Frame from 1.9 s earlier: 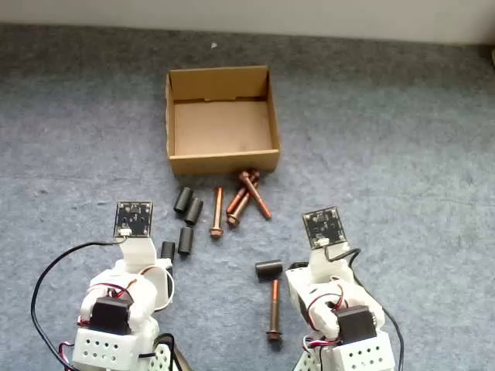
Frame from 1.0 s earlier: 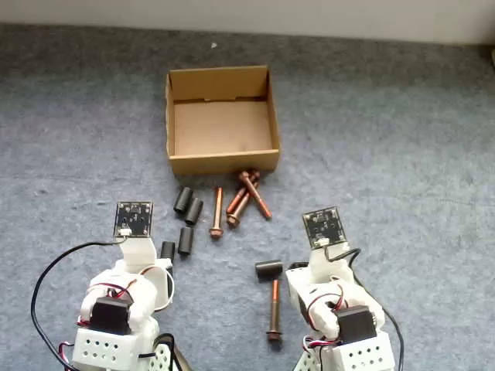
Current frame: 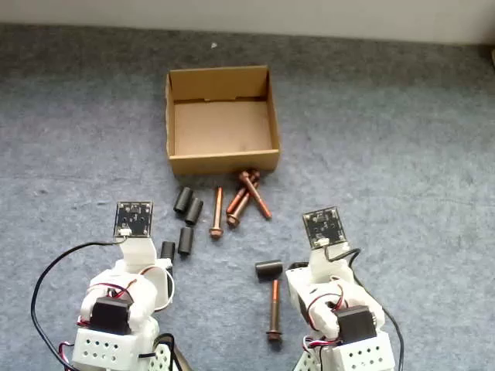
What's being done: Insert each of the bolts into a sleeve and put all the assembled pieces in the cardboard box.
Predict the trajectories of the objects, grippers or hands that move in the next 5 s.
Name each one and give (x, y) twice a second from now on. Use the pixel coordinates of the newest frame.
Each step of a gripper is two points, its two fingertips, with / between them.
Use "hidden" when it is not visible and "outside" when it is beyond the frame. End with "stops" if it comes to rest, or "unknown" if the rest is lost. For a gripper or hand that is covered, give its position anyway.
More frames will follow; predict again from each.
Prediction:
left gripper: (142, 271)/(148, 271) (142, 271)/(148, 271) (131, 267)/(138, 267) (108, 266)/(114, 265) (99, 265)/(105, 263) stops
right gripper: (310, 271)/(316, 269) (310, 271)/(316, 269) (312, 271)/(318, 269) (303, 253)/(310, 250) (277, 237)/(287, 234) (240, 221)/(255, 219) (203, 204)/(222, 204) (187, 201)/(209, 201) (187, 206)/(210, 206) (186, 211)/(210, 211) (189, 212)/(207, 214)

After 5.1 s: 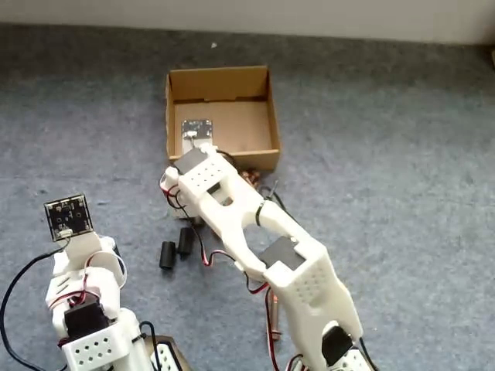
copper bolt: (243, 205) (243, 205) (243, 205) (243, 205) (243, 205) (243, 205) (243, 205) (243, 205) (243, 205) (244, 206) (298, 204)
left gripper: (97, 264)/(104, 263) (97, 264)/(104, 263) (97, 264)/(104, 263) (101, 259)/(108, 259) (121, 245)/(128, 247) (157, 225)/(169, 228) (196, 206)/(214, 208) (230, 194)/(255, 196) (230, 186)/(254, 187) (234, 185)/(256, 185) (232, 182)/(254, 183)
right gripper: (190, 213)/(207, 214) (192, 209)/(208, 210) (258, 193)/(275, 196) (312, 209)/(328, 214) (343, 209)/(357, 217) (351, 209)/(364, 219) (355, 211)/(367, 221) stops

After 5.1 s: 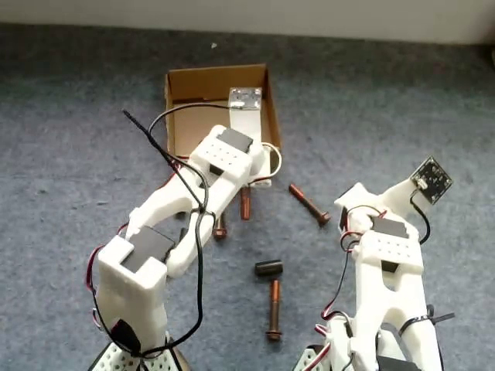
black sleeve: hidden hidden hidden hidden hidden (303, 201) (247, 220) (223, 227) stops
copper bolt: hidden (234, 210) (238, 213) (234, 211) (227, 201) (208, 177) (183, 172) (177, 172) (209, 185) (213, 190) (217, 194)
copper bolt: (246, 194) (241, 206) (244, 216) stops
left gripper: (232, 182)/(254, 182) (232, 193)/(251, 199) (236, 196)/(249, 202) (235, 194)/(245, 199) (226, 185)/(236, 188) (199, 166)/(210, 167) (170, 162)/(184, 163) (161, 165)/(176, 165) (193, 176)/(210, 179) (197, 180)/(214, 183) (202, 184)/(218, 188)
right gripper: (356, 213)/(367, 224) (356, 213)/(367, 224) (356, 213)/(367, 224) (355, 212)/(367, 224) (344, 208)/(357, 219) (292, 202)/(309, 204) (238, 223)/(254, 213) (214, 233)/(230, 219) (213, 233)/(229, 217) (215, 233)/(230, 216) (217, 233)/(232, 215)

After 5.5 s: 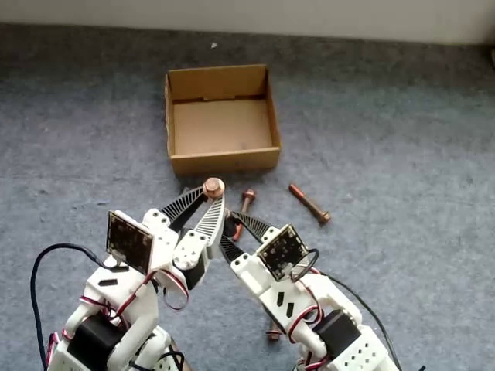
black sleeve: (227, 224) (227, 221) (227, 221) (228, 221) (232, 218) (252, 205) (265, 202) (265, 190) (243, 133) (261, 109) (268, 131)
copper bolt: (220, 199) (221, 198) (217, 196) (213, 191) (223, 195) (254, 206) (267, 204) (266, 191) (244, 134) (262, 111) (268, 133)
left gripper: (206, 189)/(222, 193) (206, 189)/(224, 193) (201, 189)/(231, 196) (197, 183)/(224, 190) (206, 191)/(233, 201) (188, 209)/(211, 220) (118, 222)/(138, 220) (113, 220)/(132, 216) stops
right gripper: (219, 233)/(234, 213) (219, 230)/(234, 210) (219, 230)/(234, 210) (218, 230)/(233, 210) (224, 226)/(240, 207) (243, 206)/(262, 196) (256, 203)/(275, 194) (255, 192)/(274, 183) (234, 135)/(252, 130) (252, 111)/(271, 107) (258, 134)/(277, 130)

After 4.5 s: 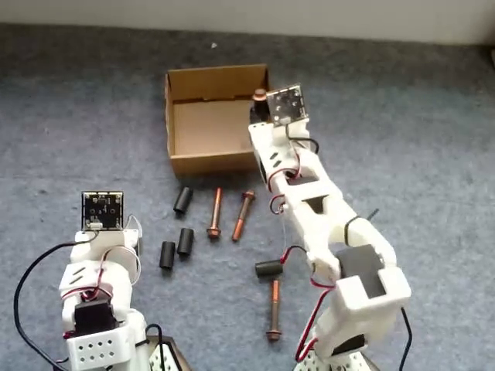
cardboard box: (222, 120) (227, 116) (236, 134) (239, 138) (238, 136) (236, 134) stops
black sleeve: (261, 109) (268, 131) hidden hidden (281, 164) (276, 162) stops
copper bolt: (262, 111) (268, 133) (278, 154) hidden (280, 159) (276, 157) stops
right gripper: (252, 111)/(271, 107) (258, 134)/(277, 130) (271, 158)/(292, 154) (250, 173)/(271, 166) (212, 187)/(232, 177) (205, 168)/(225, 160) (194, 200)/(215, 193) (183, 237)/(206, 232) (177, 243)/(198, 237) (193, 238)/(209, 233) (261, 214)/(279, 214)

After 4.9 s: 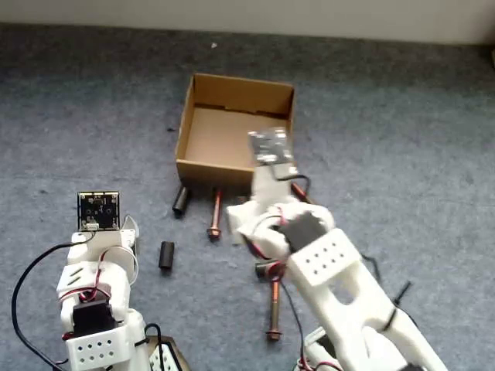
black sleeve: hidden (312, 199) (325, 196) (337, 193) (342, 192) (342, 192) (331, 193) (312, 196) (293, 198) (250, 209) (217, 224)
copper bolt: (245, 219) (245, 219) (245, 219) (245, 219) (243, 217) (240, 214) (229, 207) (214, 197) (199, 186) (190, 179) (188, 180)
left gripper: (109, 220)/(128, 216) (124, 219)/(144, 217) (165, 208)/(186, 213) (206, 197)/(228, 208) (229, 194)/(247, 205) (238, 196)/(251, 204) (230, 191)/(242, 197) (210, 182)/(223, 187) (190, 173)/(205, 177) (176, 168)/(192, 170) (172, 170)/(189, 168)
right gripper: (251, 218)/(268, 216) (302, 199)/(319, 204) (315, 196)/(331, 203) (327, 192)/(343, 201) (333, 190)/(347, 201) (333, 190)/(347, 201) (321, 192)/(337, 201) (303, 196)/(319, 200) (284, 200)/(301, 200) (243, 218)/(259, 209) (210, 232)/(226, 220)

